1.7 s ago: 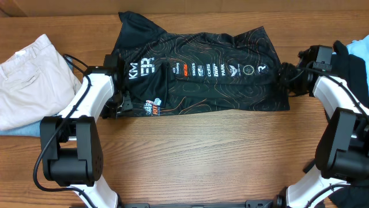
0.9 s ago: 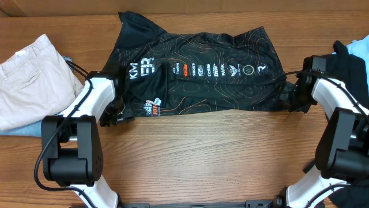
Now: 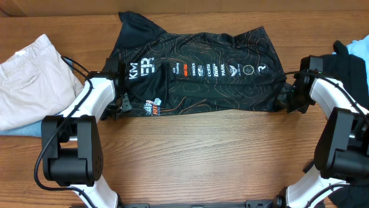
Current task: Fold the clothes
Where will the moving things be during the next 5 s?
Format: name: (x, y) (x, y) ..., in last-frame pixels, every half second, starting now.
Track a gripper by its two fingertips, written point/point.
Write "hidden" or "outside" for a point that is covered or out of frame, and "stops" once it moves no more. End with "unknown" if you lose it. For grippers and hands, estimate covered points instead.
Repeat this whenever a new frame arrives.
black jersey with logos: (195, 73) (195, 73) (195, 73) (194, 73) (192, 77) (191, 89) (191, 94) stops
robot's left gripper: (108, 117)/(121, 113) (113, 115)/(114, 115) (107, 119)/(116, 116) (105, 116)/(120, 111) (110, 119)/(111, 119) (106, 137)/(106, 137) (104, 142)/(105, 142) (93, 133)/(107, 128) (100, 113)/(118, 107) (109, 58)/(130, 56) (100, 46)/(117, 44)
robot's right gripper: (281, 105)/(281, 105) (281, 105)/(281, 106) (281, 106)/(281, 106) (281, 106)/(281, 106) (281, 109)/(281, 109) (288, 127)/(288, 127) (288, 134)/(288, 135) (285, 123)/(298, 132) (285, 99)/(298, 107) (256, 92)/(275, 99) (256, 99)/(275, 107)

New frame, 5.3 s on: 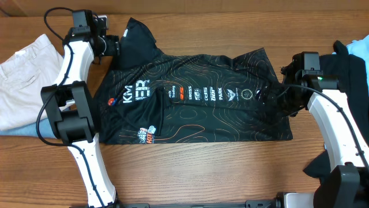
black jersey with logos: (190, 96) (190, 96) (190, 96) (190, 96) (190, 96) (190, 96) (190, 96) (191, 96) (192, 98) (192, 107) (191, 114)
robot's left gripper: (104, 48)/(121, 46) (114, 55)/(126, 53) (122, 59)/(122, 59) (129, 62)/(129, 62) (124, 57)/(124, 57) (123, 57)/(123, 57) (123, 58)/(123, 57) (122, 56)/(122, 56) (111, 54)/(111, 54) (111, 80)/(111, 80) (109, 94)/(109, 94)
robot's right gripper: (256, 99)/(275, 107) (256, 99)/(275, 107) (258, 83)/(277, 90) (258, 64)/(274, 66) (256, 48)/(271, 49) (257, 50)/(267, 51) (263, 52)/(263, 52) (272, 51)/(272, 51) (287, 47)/(287, 47) (301, 80)/(301, 80) (298, 99)/(298, 99)

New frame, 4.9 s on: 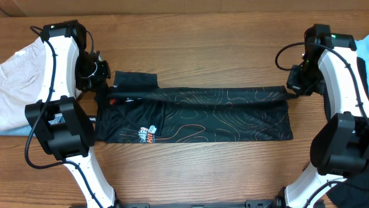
robot's left gripper: (109, 92)/(109, 92) (107, 99)/(107, 99) (106, 103)/(106, 103) (108, 104)/(108, 104) (108, 104)/(109, 104) (107, 107)/(107, 107) (111, 114)/(111, 114) (108, 117)/(108, 117) (110, 130)/(110, 130) (100, 121)/(112, 118) (100, 106)/(113, 102)
robot's right gripper: (298, 96)/(298, 96) (295, 112)/(295, 112) (291, 130)/(291, 130) (288, 122)/(288, 122) (287, 112)/(288, 112) (282, 108)/(290, 111) (279, 113)/(283, 115) (275, 120)/(279, 122) stops

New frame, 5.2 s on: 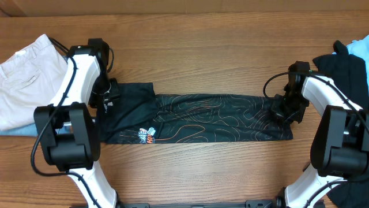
robot's left gripper: (102, 108)/(114, 105) (106, 110)/(116, 108) (108, 111)/(117, 108) (115, 110)/(116, 110) (125, 109)/(125, 109) (106, 115)/(107, 115) (103, 112)/(104, 112) (106, 112)/(106, 112) (130, 112)/(130, 112) (134, 119)/(134, 119) (117, 130)/(117, 130)

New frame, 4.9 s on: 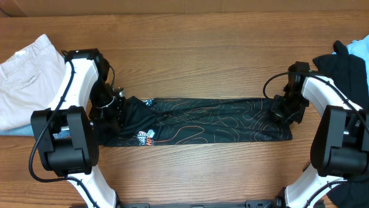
robot's left gripper: (120, 130)/(120, 130) (107, 127)/(115, 126) (130, 99)/(143, 96) (140, 101)/(152, 96) (138, 109)/(149, 104) (141, 108)/(145, 106) (139, 110)/(146, 107) (144, 110)/(144, 110) (167, 111)/(167, 111) (172, 118)/(172, 118) (159, 116)/(166, 117)

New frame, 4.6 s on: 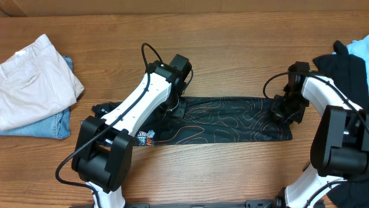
robot's left gripper: (171, 118)/(173, 118) (152, 114)/(159, 115) (111, 111)/(120, 109) (106, 119)/(114, 116) (104, 109)/(104, 109) (97, 106)/(102, 104) (93, 107)/(102, 102) (91, 113)/(99, 108) (101, 99)/(111, 95) (118, 106)/(128, 103) (118, 108)/(129, 104)
robot's right gripper: (274, 121)/(278, 123) (274, 121)/(278, 123) (274, 121)/(278, 123) (274, 121)/(278, 123) (274, 122)/(278, 123) (274, 122)/(278, 124) (274, 122)/(278, 124) (273, 122)/(278, 123) (278, 116)/(288, 121) (277, 115)/(297, 121) (274, 121)/(293, 127)

